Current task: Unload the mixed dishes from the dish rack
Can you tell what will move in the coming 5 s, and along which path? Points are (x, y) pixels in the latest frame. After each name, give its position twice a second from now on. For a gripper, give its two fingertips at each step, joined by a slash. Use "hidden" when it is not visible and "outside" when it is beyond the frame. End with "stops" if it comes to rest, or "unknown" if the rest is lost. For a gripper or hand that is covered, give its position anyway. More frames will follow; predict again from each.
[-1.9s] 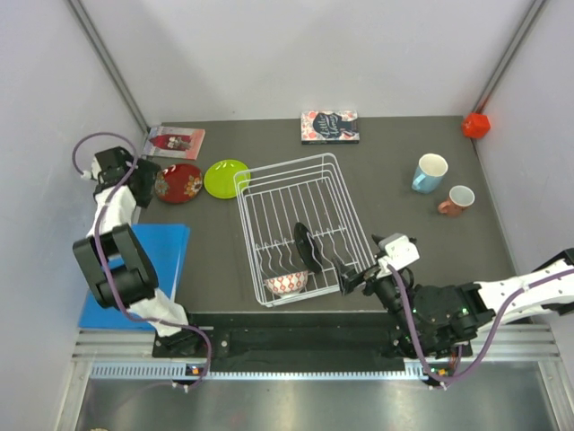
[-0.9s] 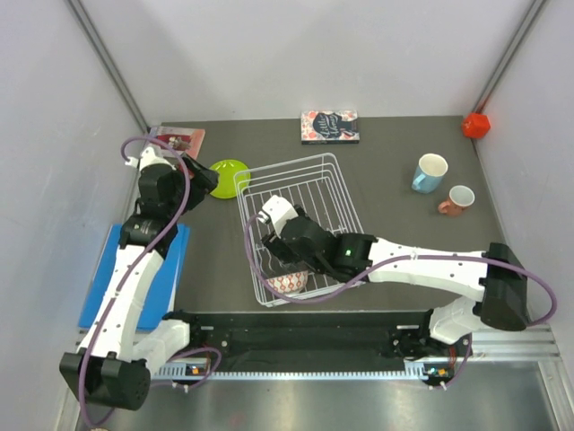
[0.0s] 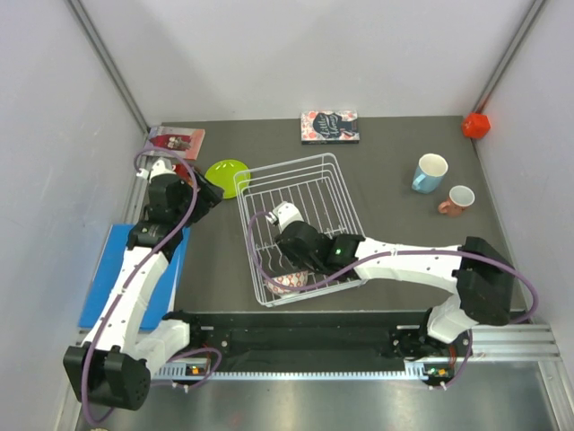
black plate: hidden hidden hidden (324, 233) (318, 245) (313, 244) (310, 242) (291, 222) (218, 162) (178, 156) (180, 168)
red and blue patterned bowl: (287, 284) (293, 280) (304, 277) stops
robot's left gripper: (201, 207)/(221, 190) (203, 207)/(223, 191) (218, 212)/(237, 199) (237, 189)/(255, 178) (264, 205)/(284, 207) (278, 236)/(295, 241) (292, 242)/(292, 242) (279, 225)/(280, 225) (204, 172)/(205, 172) (166, 167)/(166, 167) (178, 183)/(179, 183)
robot's right gripper: (291, 252)/(299, 244) (297, 245)/(297, 245) (302, 233)/(302, 233) (319, 248)/(319, 247) (317, 266)/(317, 265) (310, 264)/(310, 264) (308, 267)/(308, 267) (306, 277)/(312, 253) (314, 258)/(348, 231) (332, 244)/(372, 223) (326, 255)/(364, 232)

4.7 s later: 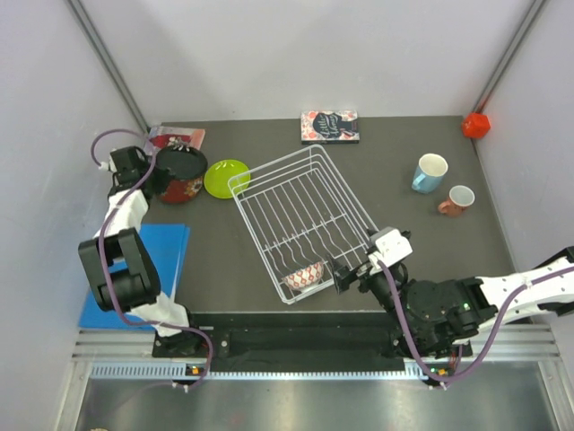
black plate: (181, 163) (180, 173) (179, 181) stops
robot's left gripper: (172, 175)/(172, 175) (175, 186)/(175, 186) (173, 194)/(173, 193) (172, 198)/(174, 186) (170, 203)/(174, 181) (183, 194)/(191, 170) (250, 200)/(270, 190) (294, 238)/(308, 247) (304, 268)/(313, 283) (303, 278)/(309, 285) (310, 287)/(310, 287)
robot's right gripper: (328, 252)/(366, 229) (325, 257)/(362, 234) (321, 259)/(357, 235) (318, 259)/(354, 236) (316, 262)/(351, 238) (312, 265)/(346, 240) (319, 245)/(356, 227) (320, 234)/(357, 221) (324, 231)/(360, 218) (328, 231)/(364, 219) (329, 232)/(364, 220)

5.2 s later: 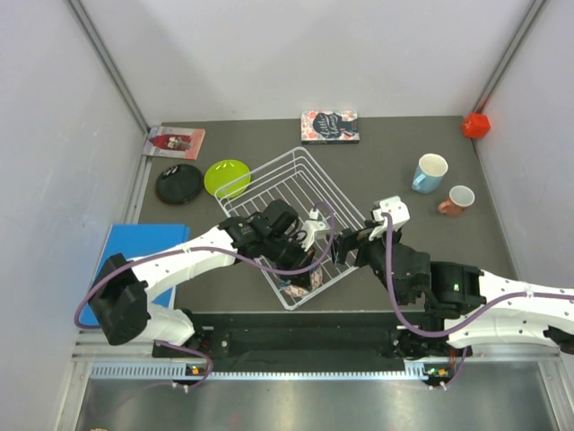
white wire dish rack: (298, 226) (295, 216) (295, 208) (297, 214) (299, 223) stops
red and blue patterned bowl: (303, 281) (301, 267) (301, 254) (305, 259) (310, 270) (309, 245) (290, 194) (290, 218) (292, 228) (299, 234) (305, 234)
robot's left gripper: (310, 287)/(310, 287) (310, 272)/(310, 272) (310, 259)/(311, 260) (314, 272)/(314, 273) (318, 273)/(318, 273) (314, 247)/(314, 247) (300, 204)/(300, 205) (302, 240)/(302, 240) (303, 253)/(303, 254) (309, 259)/(309, 260) (314, 260)/(314, 261)
robot's right gripper: (328, 232)/(364, 221) (331, 231)/(366, 220) (335, 230)/(370, 219) (334, 232)/(368, 222) (331, 236)/(365, 225) (334, 236)/(368, 227) (349, 213)/(386, 213) (341, 190)/(378, 192) (312, 214)/(343, 206) (306, 219)/(327, 209) (319, 223)/(319, 223)

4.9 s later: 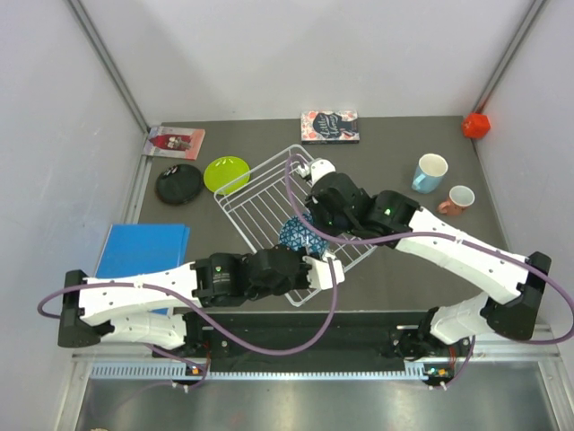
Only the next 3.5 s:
red and blue patterned bowl: (303, 236) (320, 215) (346, 167) (357, 149) (364, 153) (365, 165) (367, 171) (367, 171)
robot's left gripper: (313, 261)/(313, 262) (299, 227)/(317, 262) (269, 209)/(303, 233) (252, 229)/(284, 240) (261, 236)/(294, 247) (268, 240)/(301, 251) (269, 240)/(302, 252) (272, 238)/(305, 248)
robot's right gripper: (317, 224)/(319, 223) (339, 205)/(340, 204) (386, 150)/(387, 151) (376, 150)/(377, 151) (379, 159)/(380, 160) (375, 175)/(381, 177) (365, 159)/(384, 168) (348, 128)/(373, 134)

